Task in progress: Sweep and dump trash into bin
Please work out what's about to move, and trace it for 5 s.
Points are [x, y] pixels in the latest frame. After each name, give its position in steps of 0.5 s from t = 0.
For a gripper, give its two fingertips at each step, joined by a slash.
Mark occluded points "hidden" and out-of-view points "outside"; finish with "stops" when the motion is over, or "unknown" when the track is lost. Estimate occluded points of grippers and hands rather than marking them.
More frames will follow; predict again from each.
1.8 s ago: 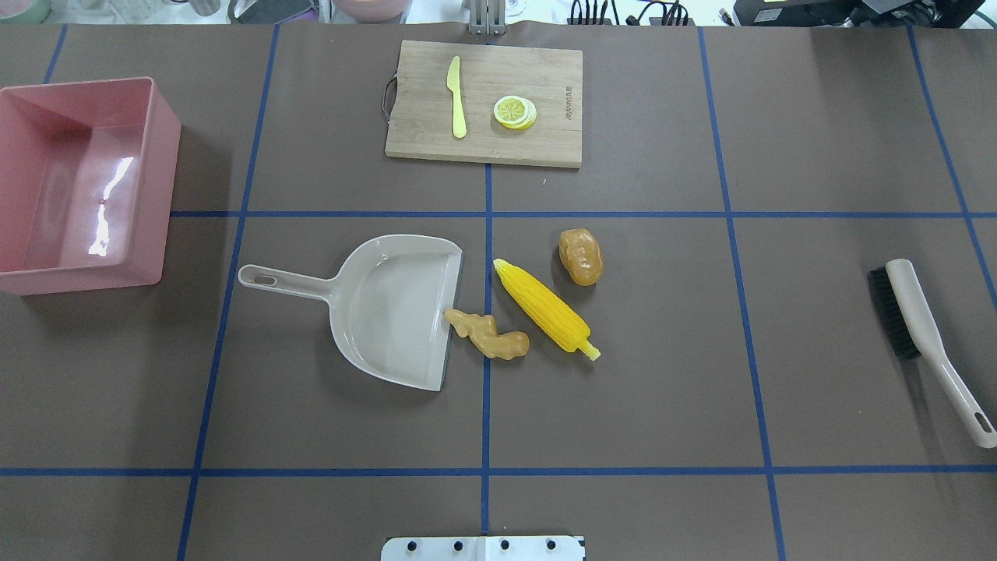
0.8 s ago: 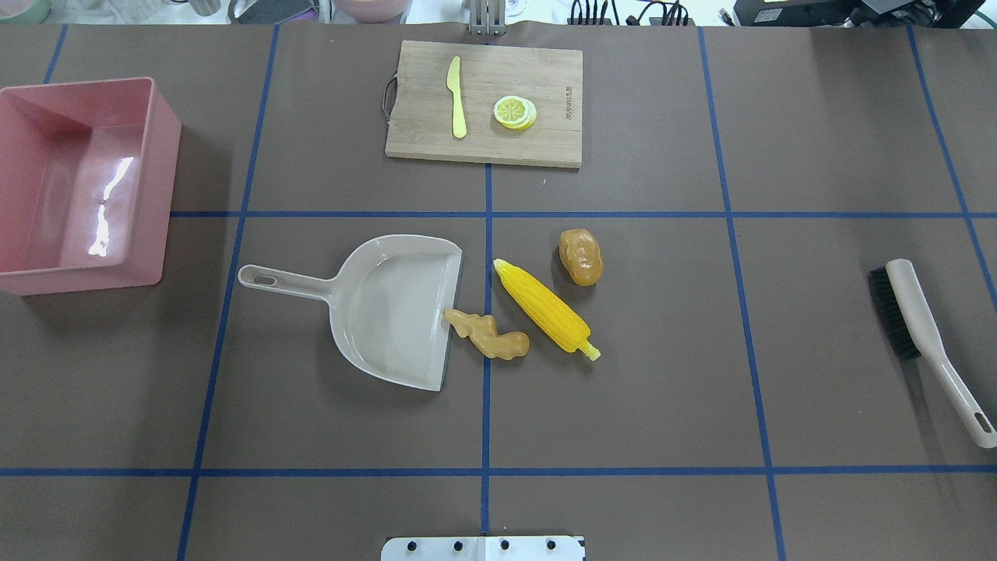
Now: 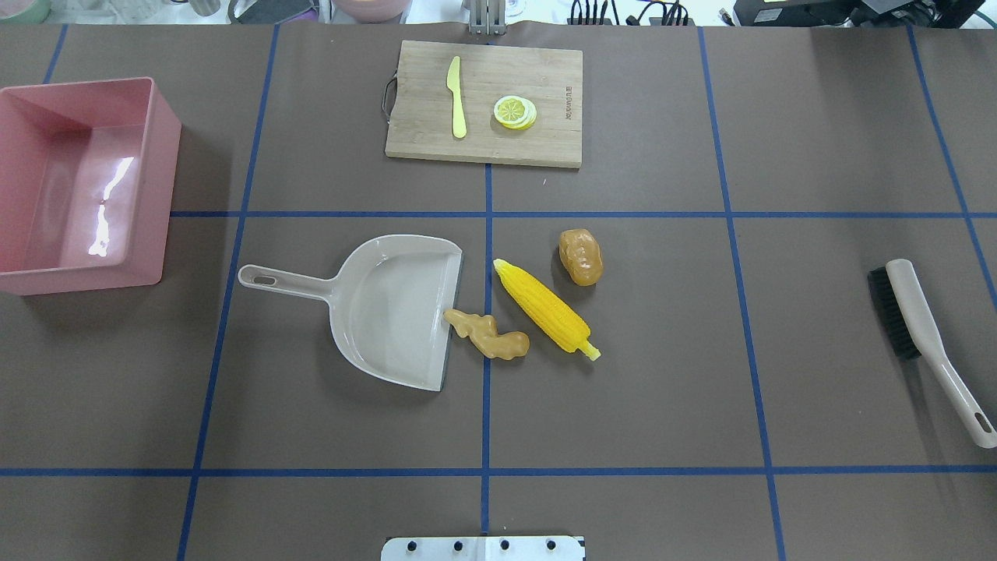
white brush with black bristles: [925, 340] [925, 340] [925, 340] [925, 340] [925, 340] [925, 340] [925, 340] [925, 340] [919, 338] [840, 323] [735, 296]
robot's left gripper: outside outside outside/[7, 124] [151, 118]/[174, 173] [222, 143]/[234, 204] [241, 173]/[246, 235] [307, 250]/[309, 308] [313, 271]/[309, 329] [319, 274]/[313, 331] [324, 277]/[320, 333] [330, 283]/[326, 339]
robot's right gripper: outside outside outside [927, 290]/[985, 297] [931, 342]/[990, 347] [929, 381]/[988, 381] [929, 403]/[987, 400] [941, 411]/[972, 409] [935, 411]/[951, 410] [855, 402]/[872, 400] [738, 366]/[755, 365]

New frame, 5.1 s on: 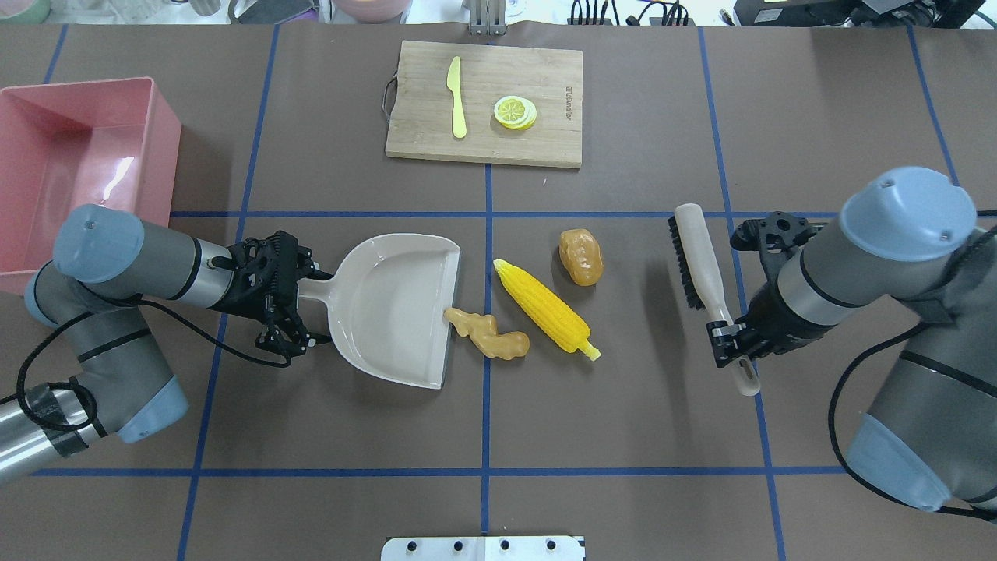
white brush with black bristles: [710, 288] [670, 280] [621, 290] [582, 298] [550, 307] [518, 313] [500, 315] [512, 314] [565, 323] [598, 366] [601, 398]
yellow corn cob: [545, 309] [545, 309] [545, 310] [539, 313] [526, 328] [514, 346] [510, 352] stops
brown potato: [581, 257] [581, 257] [562, 260] [536, 263] [502, 269] [472, 277] [457, 284] [464, 286] [498, 280] [508, 279] [511, 277]
tan ginger root: [488, 335] [488, 335] [488, 335] [488, 335] [482, 344] [469, 359] [465, 366] stops
robot's right gripper: [718, 362]/[735, 360] [662, 348]/[680, 345] [628, 361]/[645, 357] [589, 366]/[606, 362] [563, 375]/[580, 371] [531, 386]/[548, 381] [507, 387]/[525, 381] [515, 379]/[533, 374] [573, 394]/[593, 392] [588, 441]/[608, 445] [578, 471]/[599, 476]

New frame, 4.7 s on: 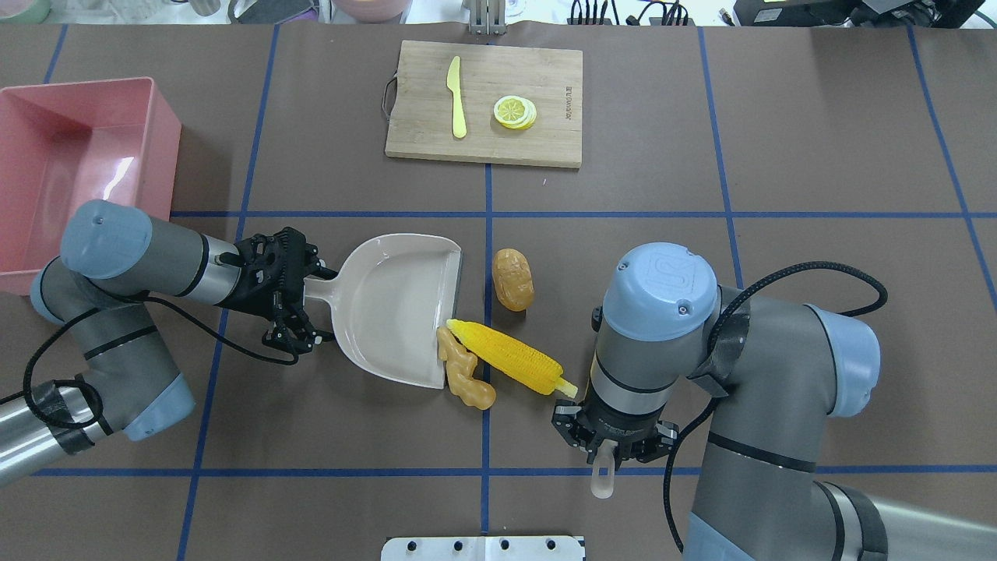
white brush with black bristles: [611, 383] [595, 407] [578, 429] [525, 391] [472, 355] [434, 332] [412, 320] [424, 323] [502, 314] [542, 299] [535, 278]
yellow corn cob: [509, 357] [509, 357] [507, 356] [477, 320] [448, 292] [426, 280] [411, 279] stops
brown potato: [513, 279] [509, 277] [506, 274] [506, 273] [503, 267] [498, 259] hidden hidden hidden [491, 259] [489, 259]
tan ginger root: [463, 371] [464, 371] [466, 371] [461, 365] [449, 361] [439, 359] [428, 363] stops
robot's right gripper: [590, 457]/[610, 461] [564, 481]/[584, 486] [546, 500]/[566, 505] [487, 454]/[506, 459] [437, 420]/[456, 426] [400, 399]/[419, 405] [381, 404]/[401, 410] [397, 403]/[418, 409] [501, 385]/[522, 386] [555, 367]/[574, 364] [551, 331]/[568, 326]

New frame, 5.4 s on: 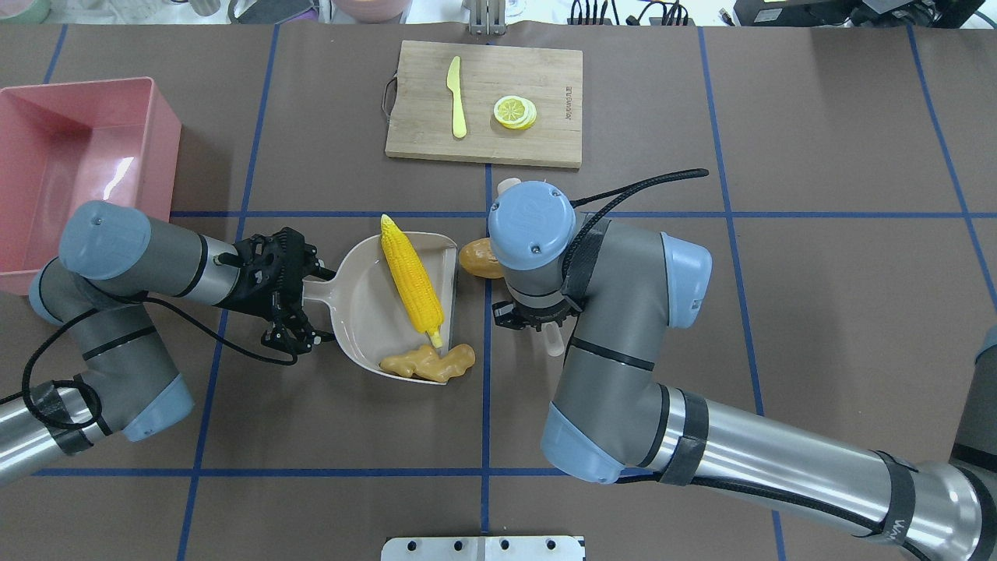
white dustpan: [374, 307] [374, 307] [374, 307] [374, 307] [376, 304] [382, 302] [384, 302] [382, 279] [362, 218] [323, 156] [284, 96]
white brush with black bristles: [530, 262] [499, 283] [468, 304] [439, 322] [440, 324] [477, 326] [548, 327] [670, 300] [773, 280] [852, 288] [928, 296]
yellow corn cob: [411, 279] [400, 285] [389, 290] [388, 290] [391, 290] [400, 288] [410, 286] [406, 263] [375, 209] [324, 151] [273, 94]
brown potato: [488, 259] [455, 265] [421, 271] [408, 261] [405, 259] hidden [424, 257] [419, 231] [385, 173] [332, 108] [279, 46]
tan ginger root: [428, 363] [424, 363] [420, 363] [419, 362] [427, 360] [446, 360] [452, 358] [455, 335] [438, 273] [399, 201] [359, 132]
robot's left gripper: [335, 281]/[332, 337] [335, 281]/[332, 337] [336, 281]/[332, 337] [336, 281]/[333, 336] [338, 284]/[336, 331] [341, 299]/[340, 319] [343, 297]/[342, 318] [338, 281]/[337, 303] [315, 231]/[317, 254] [297, 192]/[303, 214] [237, 134]/[247, 157]
robot's right gripper: [524, 334]/[541, 329] [491, 362]/[509, 358] [459, 384]/[477, 381] [442, 395]/[461, 391] [438, 397]/[456, 394] [482, 407]/[502, 404] [580, 407]/[601, 405] [675, 371]/[695, 369] [776, 347]/[796, 347] [871, 354]/[891, 354] [932, 369]/[949, 370]

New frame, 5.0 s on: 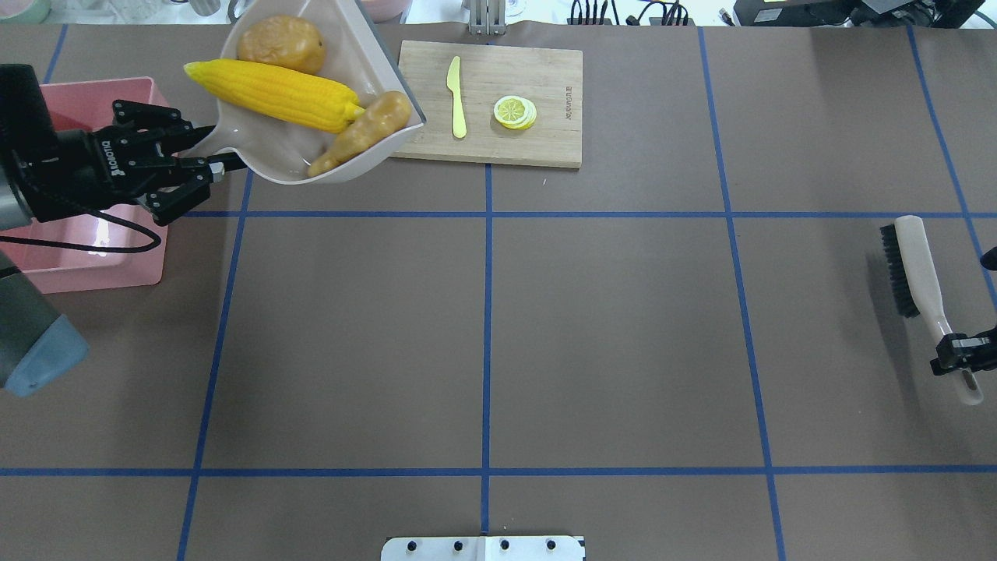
white dustpan: [287, 97] [209, 89] [96, 92] [23, 102] [9, 118] [7, 119] [26, 136] [33, 146] stops
white brush with black bristles: [927, 296] [942, 304] [959, 313] [967, 319] [966, 321] [966, 323] stops
yellow corn cob: [276, 95] [195, 92] [81, 99] [10, 107] [3, 108] hidden hidden hidden [49, 212] [50, 204] [55, 202]
brown potato: [282, 47] [197, 46] [78, 62] [4, 79] hidden hidden hidden hidden [133, 148] [140, 137] [140, 137]
tan ginger root: [361, 132] [280, 114] [161, 94] [80, 81] [42, 67] hidden hidden hidden [113, 186] stops
robot's left gripper: [241, 136]/[251, 159] [171, 133]/[183, 153] [70, 157]/[84, 172] outside outside outside [12, 209]/[14, 197] [24, 220]/[21, 202] [25, 219]/[20, 198] [25, 219]/[19, 197] [19, 212]/[19, 201]
robot's right gripper: [930, 369]/[947, 369] [963, 383]/[979, 383] [982, 393]/outside [984, 396]/outside [984, 397]/outside [984, 397]/outside [977, 396]/outside [977, 371]/outside outside outside outside

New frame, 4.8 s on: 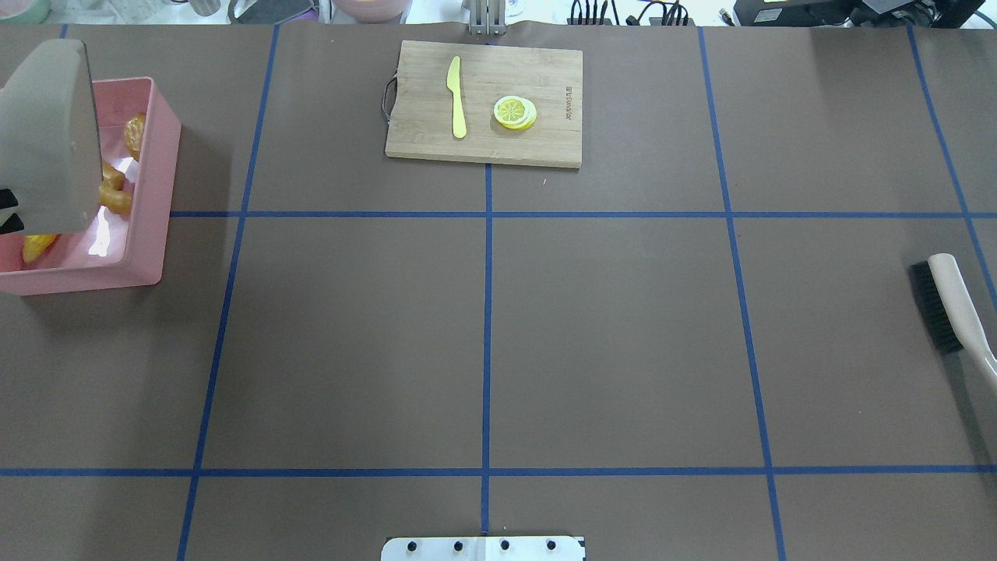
white dustpan: [36, 148] [49, 149] [64, 150] [92, 164] [194, 233] [304, 293] [360, 277] [384, 264] [394, 268] [397, 275] [398, 278]
robot's left gripper: [21, 214]/[18, 197] [15, 214]/[20, 214] [15, 201]/[28, 219] [28, 197]/[41, 219] [130, 249]/[137, 273] [254, 296]/[256, 318] [314, 272]/[313, 293] [340, 249]/[339, 270] [352, 256]/[350, 276] [355, 263]/[353, 283] [353, 266]/[352, 287]

